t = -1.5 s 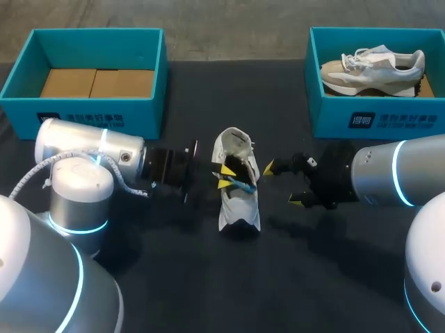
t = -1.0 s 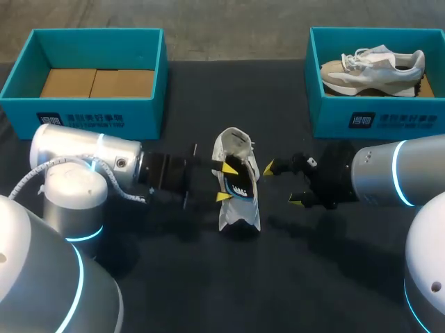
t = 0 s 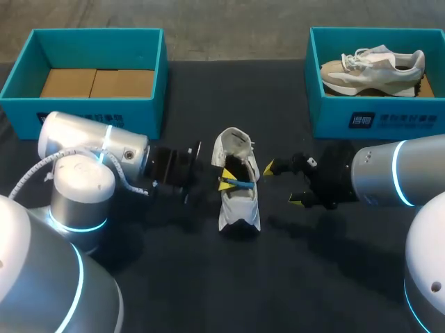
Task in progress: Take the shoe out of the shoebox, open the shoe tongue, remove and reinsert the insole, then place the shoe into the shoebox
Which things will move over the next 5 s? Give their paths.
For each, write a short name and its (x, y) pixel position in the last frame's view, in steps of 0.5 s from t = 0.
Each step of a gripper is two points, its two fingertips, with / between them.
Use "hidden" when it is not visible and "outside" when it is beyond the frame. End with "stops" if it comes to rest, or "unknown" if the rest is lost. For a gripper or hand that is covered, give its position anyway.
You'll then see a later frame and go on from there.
robot's left gripper: (235, 181)/(234, 183) (237, 178)/(234, 191) (234, 187)/(234, 188) (234, 184)/(234, 186) (236, 181)/(235, 186) (236, 183)/(236, 185) (228, 179)/(228, 180) (223, 167)/(223, 167) (227, 164)/(227, 164) (234, 165)/(233, 166) (234, 166)/(234, 166)
robot's right gripper: (266, 173)/(289, 196) (266, 173)/(289, 196) (266, 173)/(289, 196) (266, 173)/(289, 196) (266, 173)/(289, 196) (266, 173)/(289, 196) (266, 173)/(289, 196) (266, 173)/(290, 196) (292, 168)/(316, 190) (313, 160)/(339, 184) (304, 141)/(329, 170)

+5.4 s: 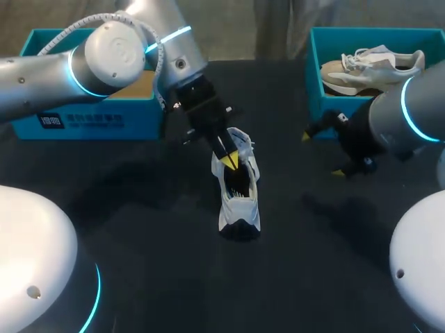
robot's left gripper: (235, 167)/(234, 167) (234, 169)/(233, 169) (234, 167)/(233, 168) (235, 166)/(235, 167) (238, 165)/(237, 166) (237, 166)/(236, 166) (240, 168)/(239, 168) (239, 178)/(239, 178) (234, 187)/(234, 187) (237, 198)/(237, 198) (243, 196)/(242, 196)
robot's right gripper: (306, 139)/(332, 167) (303, 127)/(328, 155) (324, 109)/(342, 139) (340, 88)/(359, 116) (348, 79)/(369, 107) stops

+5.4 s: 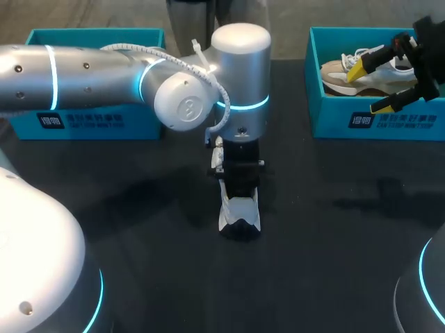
robot's left gripper: (240, 204)/(239, 204) (242, 197)/(242, 197) (235, 200)/(234, 200) (239, 208)/(239, 208) (236, 190)/(235, 190) (233, 170)/(233, 170) (236, 169)/(230, 169) (253, 172)/(220, 169) (252, 163)/(216, 161) (247, 134)/(210, 133) (242, 117)/(212, 115)

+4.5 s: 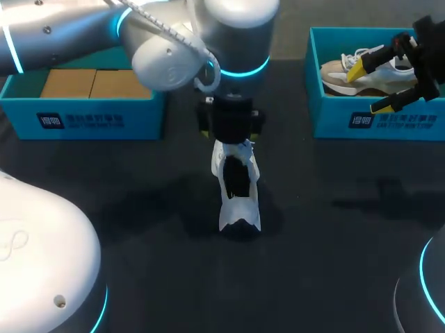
robot's left gripper: (247, 134)/(210, 133) (242, 117)/(212, 115) (244, 119)/(234, 119) (246, 144)/(235, 144) (235, 142)/(225, 142) (239, 146)/(228, 146) (240, 160)/(231, 160) (238, 148)/(227, 148) (246, 150)/(237, 150) (243, 165)/(233, 165) (242, 159)/(226, 162)

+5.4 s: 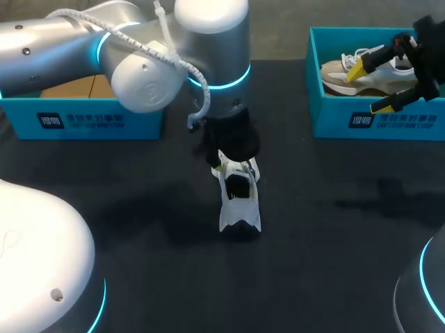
white sneaker with dark heel: (237, 182) (237, 182) (237, 182) (237, 182) (237, 182) (237, 182) (237, 182) (237, 182) (237, 179) (238, 166) (233, 128)
robot's left gripper: (234, 158)/(220, 167) (231, 146)/(213, 177) (230, 147)/(212, 179) (233, 155)/(222, 189) (236, 164)/(228, 200) (231, 178)/(233, 214) (243, 194)/(244, 228) (241, 209)/(243, 237) (243, 223)/(244, 229) (238, 209)/(237, 216) (232, 172)/(231, 178)

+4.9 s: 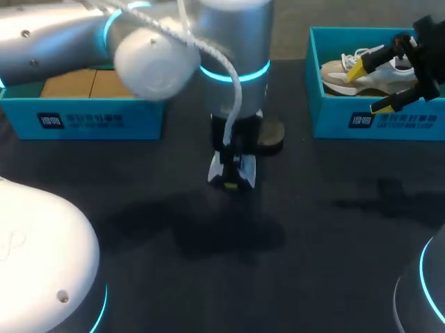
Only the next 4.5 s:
white sneaker with dark heel: (235, 135) (223, 99) (223, 99) (202, 78) (141, 51) (76, 34) (33, 27) (11, 23) stops
robot's left gripper: (233, 180)/(232, 187) (222, 151)/(221, 158) (222, 151)/(221, 158) (194, 128)/(192, 135) (130, 97)/(127, 102) (65, 78)/(63, 84) (12, 67)/(10, 72) outside (3, 60)/(1, 64) (3, 59)/(1, 63)

